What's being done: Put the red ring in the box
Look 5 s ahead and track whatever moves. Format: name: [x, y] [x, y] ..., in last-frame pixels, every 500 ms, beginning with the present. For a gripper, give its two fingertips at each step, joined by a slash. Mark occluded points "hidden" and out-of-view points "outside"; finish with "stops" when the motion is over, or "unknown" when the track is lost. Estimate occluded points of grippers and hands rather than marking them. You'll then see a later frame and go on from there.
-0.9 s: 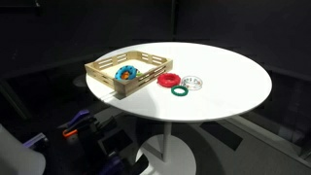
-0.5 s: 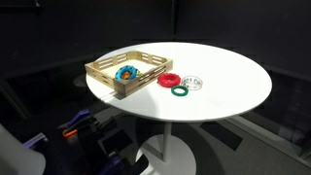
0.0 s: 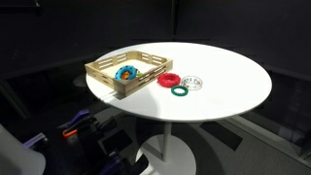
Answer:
gripper: outside [193, 4]/[166, 9] [193, 34]/[171, 32] [189, 59]/[171, 54] [183, 71]/[170, 64] [183, 71]/[170, 65] [177, 76]/[168, 69] [173, 83]/[168, 74] [172, 87]/[169, 79] [170, 90]/[169, 86] [173, 84]/[172, 81]

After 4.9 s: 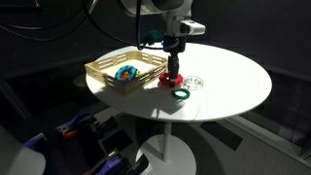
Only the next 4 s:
red ring: [171, 79] [165, 65] [156, 53] [143, 49] [136, 51] [137, 60] [138, 65] stops
gripper: [172, 87]/[171, 84] [172, 72]/[171, 69] [160, 58]/[158, 57] [147, 54]/[145, 53] [139, 54]/[136, 53] [139, 55]/[130, 54] [141, 50]/[128, 48] [142, 32]/[124, 31] [148, 9]/[129, 11]

